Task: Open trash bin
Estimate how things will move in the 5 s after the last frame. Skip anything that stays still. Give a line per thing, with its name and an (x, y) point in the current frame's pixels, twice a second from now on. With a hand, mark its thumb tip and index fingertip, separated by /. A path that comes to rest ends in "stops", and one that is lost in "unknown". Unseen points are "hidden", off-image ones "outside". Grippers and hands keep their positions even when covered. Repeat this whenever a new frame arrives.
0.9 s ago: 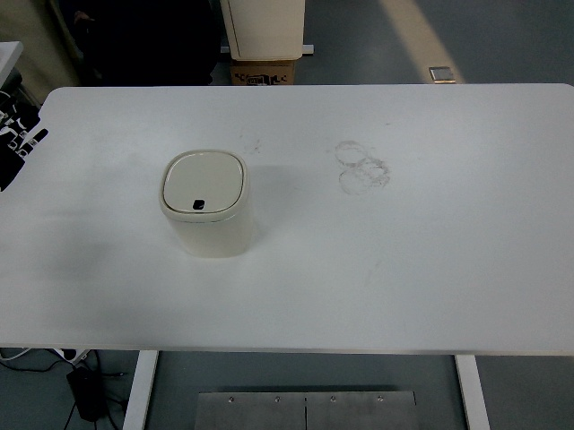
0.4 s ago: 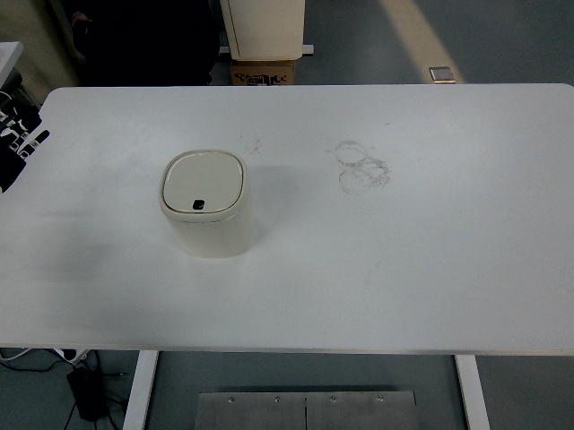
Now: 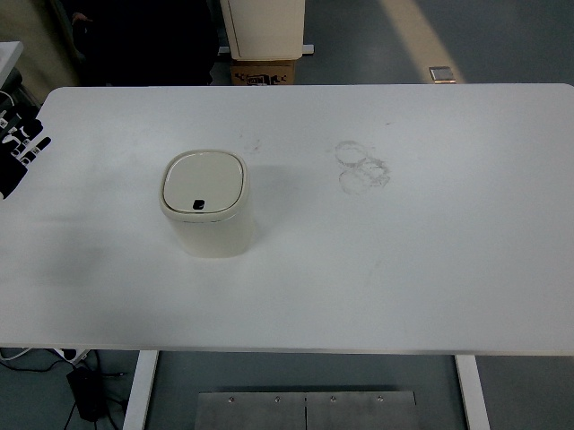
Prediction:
black and white robot hand: (48, 140)/(39, 121) (49, 141)/(40, 123) (52, 136)/(42, 118) (35, 89)/(26, 74) (34, 65)/(29, 47) (75, 112)/(73, 55) (102, 147)/(118, 65) (125, 162)/(161, 74) (159, 185)/(209, 100) (165, 220)/(221, 142) (171, 246)/(229, 171)

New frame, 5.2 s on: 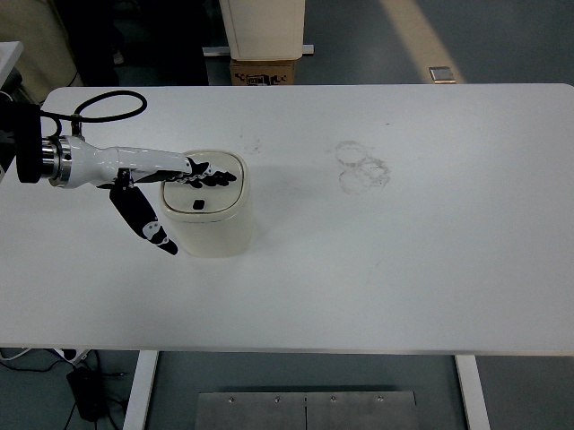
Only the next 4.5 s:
cream trash bin lid: (204, 182) (204, 182) (204, 182) (200, 158) (198, 133) stops
black and white robot hand: (176, 253)/(235, 178) (173, 259)/(232, 185) (172, 260)/(231, 186) (172, 222)/(227, 146) (149, 168)/(195, 85) (129, 126)/(157, 40) (92, 14)/(104, 0) (39, 5)/(22, 0) outside (28, 99)/(17, 79)

